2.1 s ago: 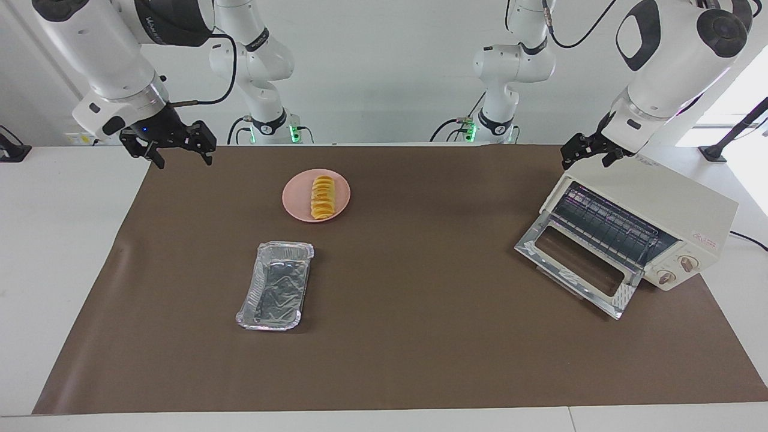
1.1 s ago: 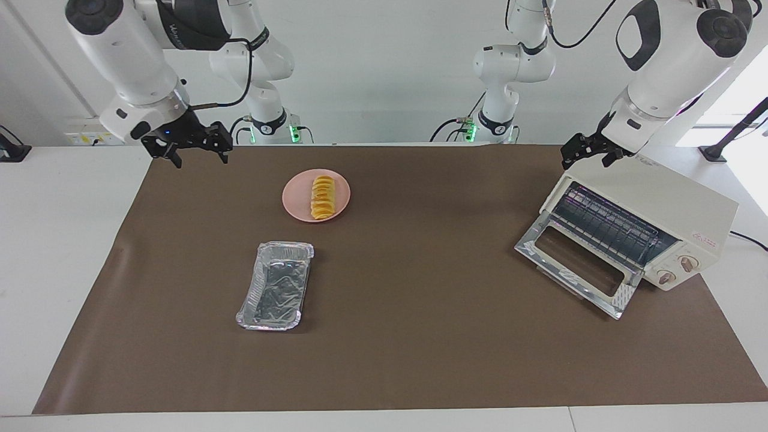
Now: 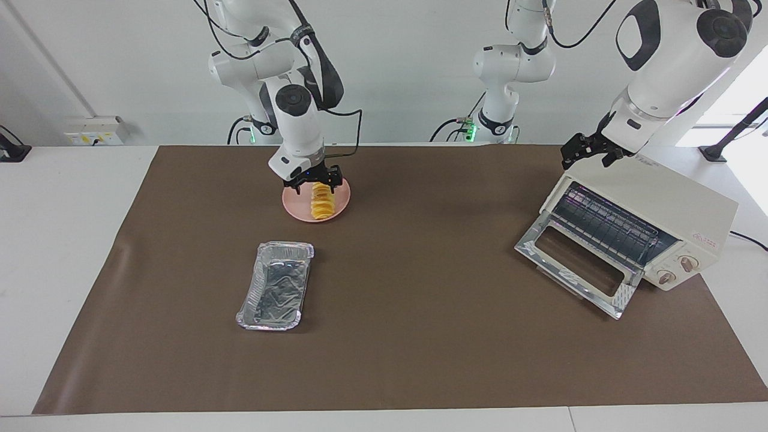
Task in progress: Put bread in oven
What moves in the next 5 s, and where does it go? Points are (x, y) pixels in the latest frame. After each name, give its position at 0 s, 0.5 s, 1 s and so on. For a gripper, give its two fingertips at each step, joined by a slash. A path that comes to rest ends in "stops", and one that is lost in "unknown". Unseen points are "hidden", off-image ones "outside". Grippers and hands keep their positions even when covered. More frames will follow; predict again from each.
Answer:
yellow ridged bread loaf: (323, 197) (323, 197) (324, 196) (309, 205) (283, 234) (273, 270) (275, 286) (282, 293) stops
robot's right gripper: (300, 192)/(331, 192) (306, 203)/(335, 201) (320, 205)/(329, 204) (318, 201)/(326, 200) (266, 239)/(274, 239) (265, 276)/(274, 276) (271, 293)/(279, 293) (276, 297)/(287, 297) (262, 292)/(297, 292) (241, 275)/(278, 276) (236, 285)/(271, 286)

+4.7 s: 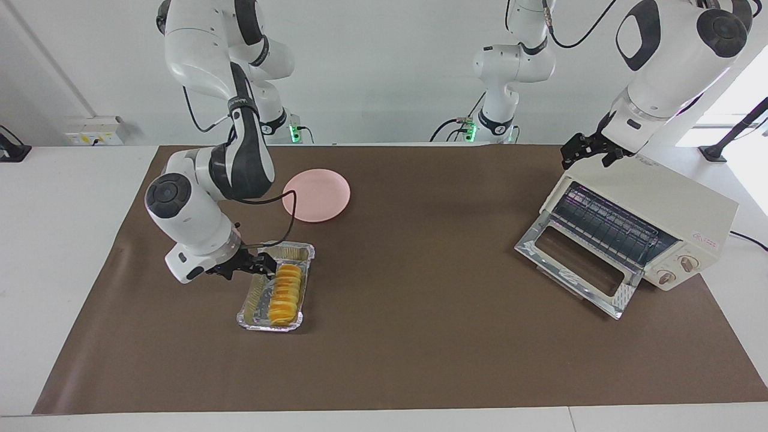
yellow ridged bread loaf: (284, 295) (284, 295) (287, 295) (291, 295) (298, 288) (337, 266) (414, 242) (449, 244) (451, 252) stops
aluminium foil tray: (276, 286) (276, 286) (280, 286) (283, 287) (291, 280) (332, 257) (412, 234) (449, 239) (450, 247) stops
robot's right gripper: (231, 277)/(268, 277) (240, 287)/(273, 288) (249, 289)/(265, 290) (258, 291)/(259, 291) (259, 286)/(260, 286) (293, 260)/(293, 260) (386, 230)/(387, 230) (426, 242)/(427, 242) (423, 249)/(424, 249) (426, 248)/(427, 248) (415, 243)/(443, 241)

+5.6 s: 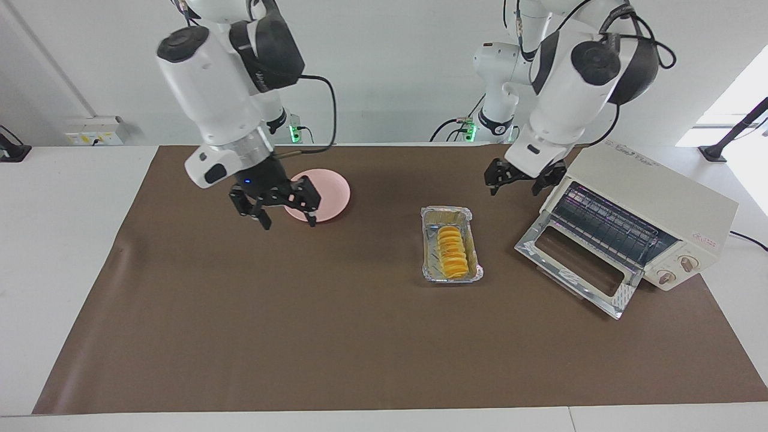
yellow ridged bread loaf: (452, 252) (452, 252) (452, 252) (452, 252) (452, 252) (452, 252) (451, 252) (464, 258) (528, 268) (584, 256) (610, 242)
aluminium foil tray: (451, 245) (451, 245) (451, 245) (451, 245) (451, 245) (451, 245) (450, 246) (464, 252) (526, 261) (582, 251) (605, 238)
robot's left gripper: (497, 192)/(535, 192) (433, 231)/(469, 232) (410, 237)/(443, 236) (410, 239)/(442, 237) (410, 238)/(433, 235) (412, 237)/(431, 235) (422, 237)/(422, 237) (434, 240)/(434, 240) (499, 255)/(500, 255) (551, 252)/(552, 251) (573, 245)/(573, 244)
robot's right gripper: (273, 227)/(314, 224) (194, 210)/(238, 202) (165, 188)/(209, 180) (166, 167)/(210, 160) stops

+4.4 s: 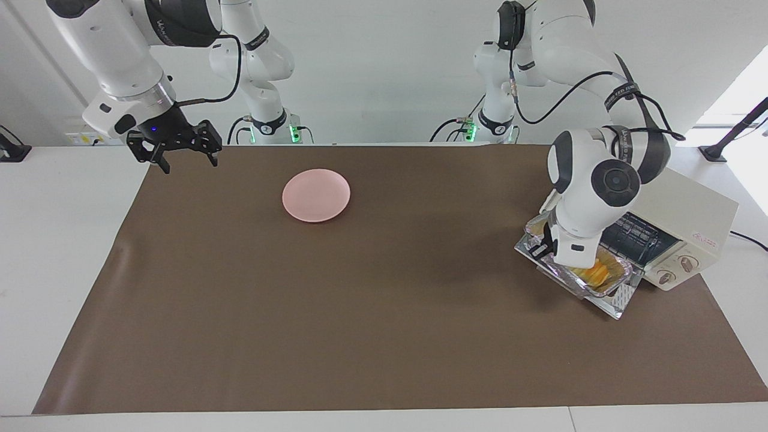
yellow ridged bread loaf: (581, 258) (606, 244) (614, 236) (613, 232) (609, 230) (610, 226) stops
aluminium foil tray: (578, 253) (602, 240) (610, 234) (608, 231) (604, 229) stops
robot's left gripper: (546, 253)/(546, 252) (570, 245)/(570, 245) (586, 241)/(586, 240) (581, 233)/(581, 233) (579, 228)/(580, 228) (583, 225)/(583, 224) (583, 226)/(583, 225) (581, 228)/(586, 223) (575, 243)/(598, 219) (582, 241)/(610, 220) (592, 210)/(627, 197)

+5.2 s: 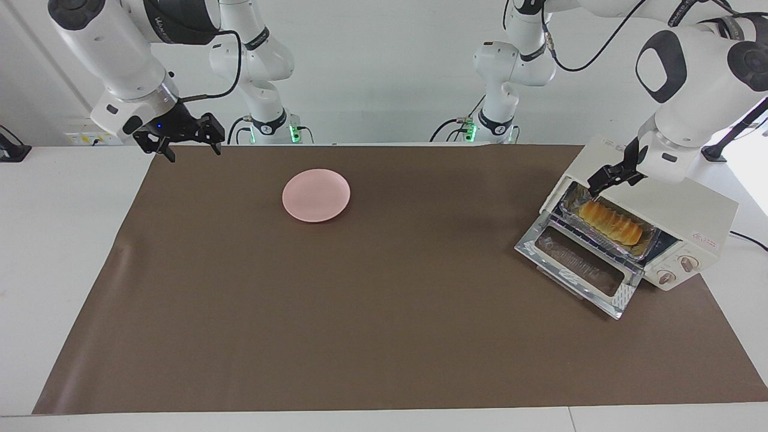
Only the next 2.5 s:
robot's left gripper: (596, 193)/(632, 182) (594, 167)/(632, 162) (591, 153)/(630, 152) (584, 158)/(623, 158) (588, 164)/(627, 164) (592, 170)/(632, 169)

